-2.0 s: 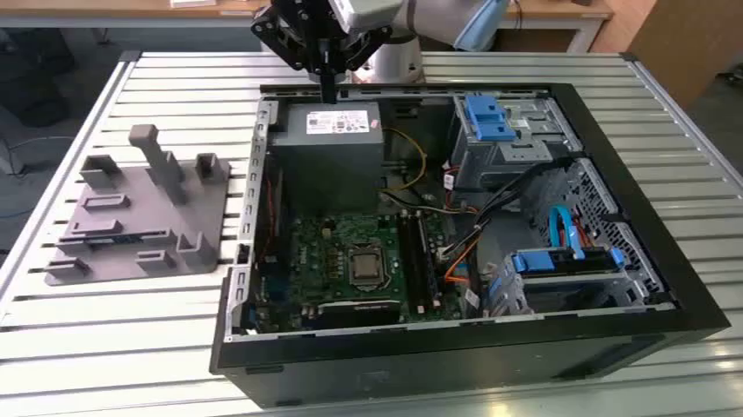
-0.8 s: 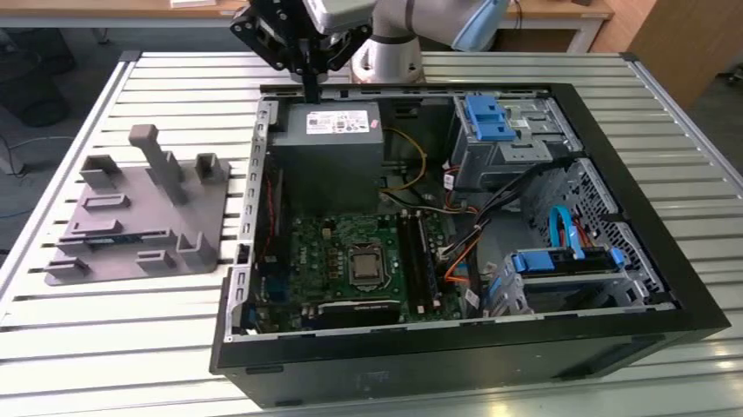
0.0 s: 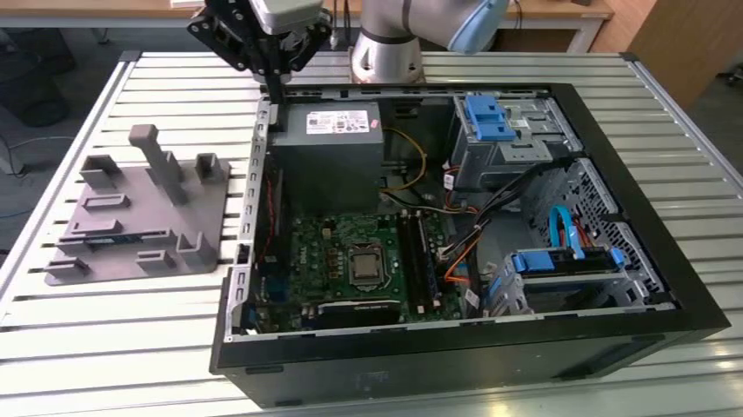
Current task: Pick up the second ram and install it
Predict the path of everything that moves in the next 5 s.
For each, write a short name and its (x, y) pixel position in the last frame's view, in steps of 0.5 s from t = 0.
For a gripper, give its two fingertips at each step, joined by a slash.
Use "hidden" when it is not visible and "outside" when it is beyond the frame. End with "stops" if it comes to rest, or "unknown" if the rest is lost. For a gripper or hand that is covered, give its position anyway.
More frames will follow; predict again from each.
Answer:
gripper: (286, 107)/(286, 107) (266, 107)/(266, 107) (254, 108)/(254, 108) (243, 109)/(243, 109) (238, 112)/(238, 112) (230, 114)/(230, 114) (216, 116)/(216, 116) (201, 119)/(201, 119) (190, 121)/(190, 121) (181, 123)/(181, 123) (174, 125)/(174, 125)

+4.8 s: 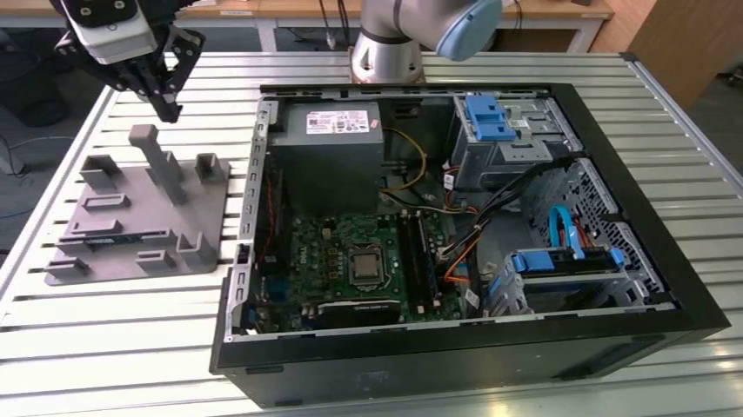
gripper: (177, 124)/(177, 124) (169, 126)/(169, 126) (164, 129)/(163, 129) (160, 131)/(159, 131) (155, 133)/(155, 133) (152, 135)/(151, 135) (148, 137)/(148, 137) (145, 139)/(145, 139) (142, 141)/(142, 141) stops

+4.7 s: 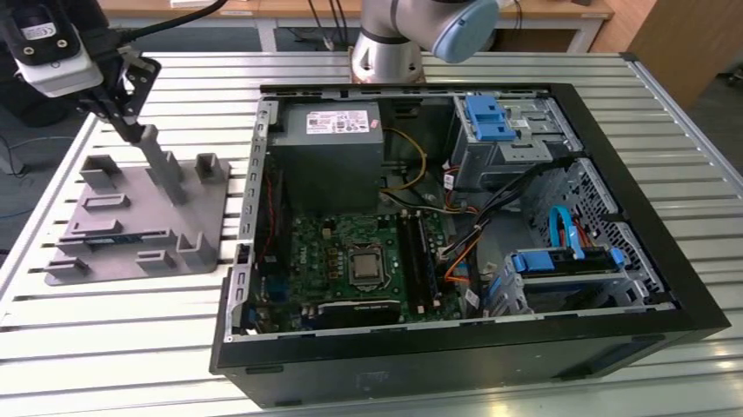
gripper: (139, 144)/(139, 144) (137, 146)/(137, 146) (136, 148)/(136, 148) (134, 150)/(134, 150) (134, 152)/(134, 152) (134, 154)/(134, 154) (134, 159)/(134, 159) (127, 164)/(127, 164) (121, 168)/(120, 168) (114, 172)/(114, 172) (113, 179)/(113, 179)

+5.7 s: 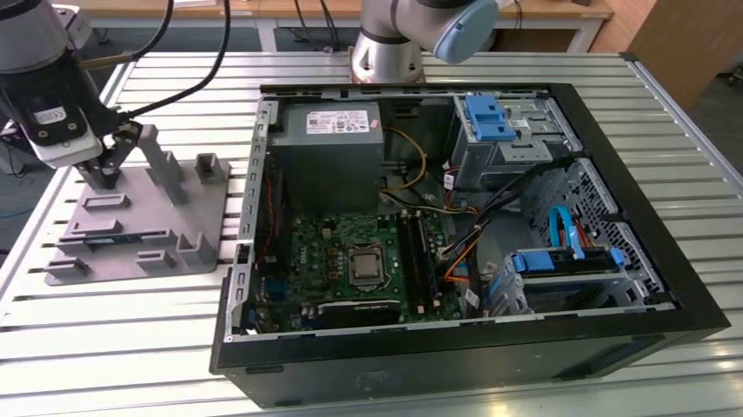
gripper: (114, 187)/(114, 187) (113, 196)/(113, 196) (112, 205)/(111, 205) (113, 212)/(113, 212) (115, 216)/(115, 216) (117, 221)/(117, 221) (119, 225)/(118, 225) (119, 226)/(119, 226) (126, 226)/(126, 226) (125, 227)/(125, 227) (121, 233)/(121, 234)

